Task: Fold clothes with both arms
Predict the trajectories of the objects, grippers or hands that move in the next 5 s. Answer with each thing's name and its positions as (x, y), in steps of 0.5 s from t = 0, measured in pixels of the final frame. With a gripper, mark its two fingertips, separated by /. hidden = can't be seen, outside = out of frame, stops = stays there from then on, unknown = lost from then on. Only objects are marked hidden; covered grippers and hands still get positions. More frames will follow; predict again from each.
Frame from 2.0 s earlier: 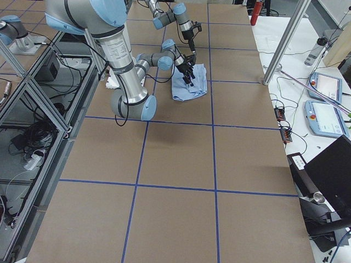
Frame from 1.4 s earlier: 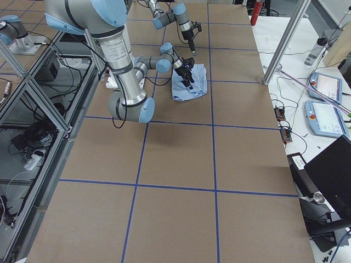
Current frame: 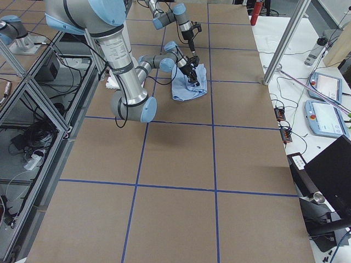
robot's left gripper: (194, 52)/(195, 56) (194, 53)/(194, 57) (194, 55)/(194, 60) (194, 63)/(195, 67) (190, 67)/(190, 70) (188, 67)/(189, 70) (188, 67)/(189, 70) (188, 67)/(189, 70) (188, 69)/(189, 69) (191, 67)/(191, 67) (204, 63)/(204, 63)
robot's right gripper: (198, 86)/(198, 86) (209, 88)/(209, 88) (213, 81)/(212, 86) (213, 73)/(211, 81) (212, 74)/(211, 83) stops

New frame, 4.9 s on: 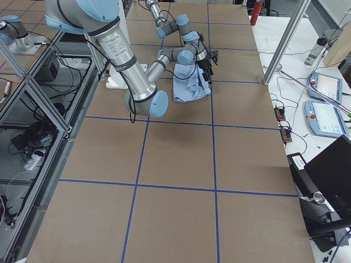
robot's left gripper: (202, 62)/(202, 62) (211, 66)/(211, 66) (213, 62)/(214, 65) (212, 54)/(212, 59) stops
robot's right gripper: (212, 76)/(211, 84) (212, 76)/(210, 84) (209, 73)/(208, 81) (197, 75)/(197, 82) (194, 79)/(193, 84) (192, 82)/(192, 86) (192, 82)/(192, 86) (195, 83)/(195, 83) (204, 83)/(204, 83) (213, 88)/(213, 88) (218, 85)/(217, 89)

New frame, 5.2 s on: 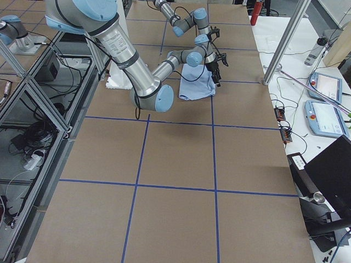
robot's left gripper: (211, 55)/(210, 60) (206, 64)/(206, 69) (209, 67)/(209, 73) (217, 63)/(218, 70) (221, 59)/(222, 65) (217, 39)/(216, 46) (213, 12)/(209, 19) outside outside outside outside
robot's right gripper: (219, 81)/(219, 87) (223, 75)/(224, 83) (224, 75)/(224, 83) (222, 76)/(222, 85) (221, 77)/(221, 86) (222, 84)/(224, 94) (221, 108)/(226, 120) (214, 134)/(220, 150) (185, 165)/(187, 184) (175, 173)/(175, 193) (174, 174)/(175, 194)

